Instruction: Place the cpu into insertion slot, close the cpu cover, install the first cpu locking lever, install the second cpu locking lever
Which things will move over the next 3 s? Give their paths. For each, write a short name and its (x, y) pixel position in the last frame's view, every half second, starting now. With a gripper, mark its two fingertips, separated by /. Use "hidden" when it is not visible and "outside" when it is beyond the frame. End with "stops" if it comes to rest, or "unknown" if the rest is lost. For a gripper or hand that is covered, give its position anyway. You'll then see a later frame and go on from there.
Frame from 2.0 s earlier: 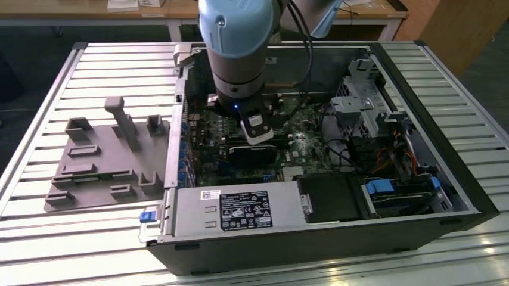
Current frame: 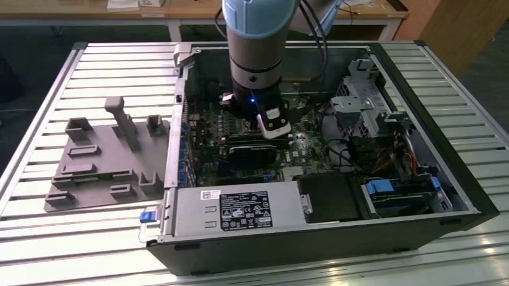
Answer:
gripper: (255, 128)/(255, 128) (258, 127)/(258, 127) (260, 125)/(260, 125) (261, 124)/(261, 124) (261, 122)/(261, 122) stops

